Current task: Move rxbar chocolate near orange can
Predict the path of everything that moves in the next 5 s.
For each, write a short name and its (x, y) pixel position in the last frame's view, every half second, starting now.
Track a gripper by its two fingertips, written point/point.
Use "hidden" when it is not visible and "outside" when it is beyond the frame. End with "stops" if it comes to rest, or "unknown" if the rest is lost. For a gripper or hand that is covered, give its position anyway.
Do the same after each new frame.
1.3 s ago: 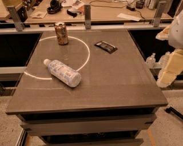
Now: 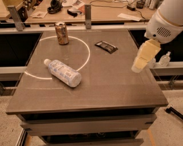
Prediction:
robot gripper with yellow fingers: (135, 70)/(146, 35) (126, 58)/(141, 29) (123, 55)/(140, 27) (117, 56)/(133, 30) (110, 55)/(126, 33) (105, 56)/(121, 34) (101, 57)/(118, 36) (101, 55)/(117, 35) (102, 54)/(118, 34) (103, 55)/(118, 36) (104, 55)/(117, 38)

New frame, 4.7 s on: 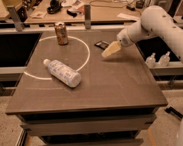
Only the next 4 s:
black rxbar chocolate bar: (106, 47) (106, 47) (106, 47) (105, 47) (105, 46) (101, 47) (92, 43) (84, 41) (78, 40)
robot gripper with yellow fingers: (104, 56)/(118, 37) (104, 54)/(116, 39) (105, 52)/(114, 41) (106, 50)/(111, 43) (106, 49)/(110, 44) (103, 49)/(106, 43) (96, 45)/(98, 39) (88, 44)/(90, 37) (81, 42)/(83, 35)

